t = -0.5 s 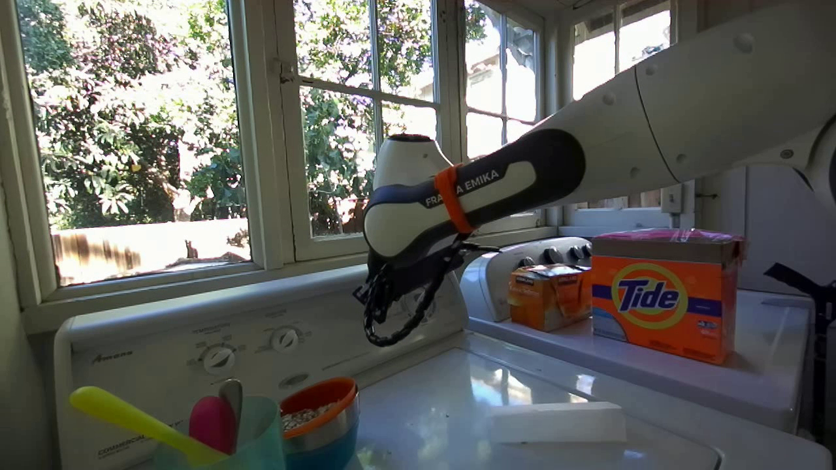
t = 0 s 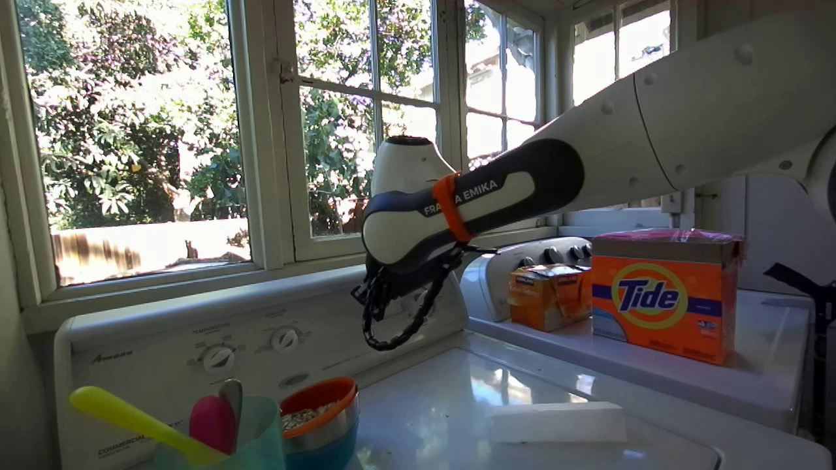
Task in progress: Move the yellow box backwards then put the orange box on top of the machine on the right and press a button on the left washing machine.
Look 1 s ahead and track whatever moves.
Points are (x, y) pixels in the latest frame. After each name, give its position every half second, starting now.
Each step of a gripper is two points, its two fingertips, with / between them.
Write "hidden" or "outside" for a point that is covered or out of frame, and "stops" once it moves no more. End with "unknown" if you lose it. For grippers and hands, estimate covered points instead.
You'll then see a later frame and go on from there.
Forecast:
gripper: (378, 316)/(378, 316) (378, 316)/(377, 316) (358, 307)/(357, 307)

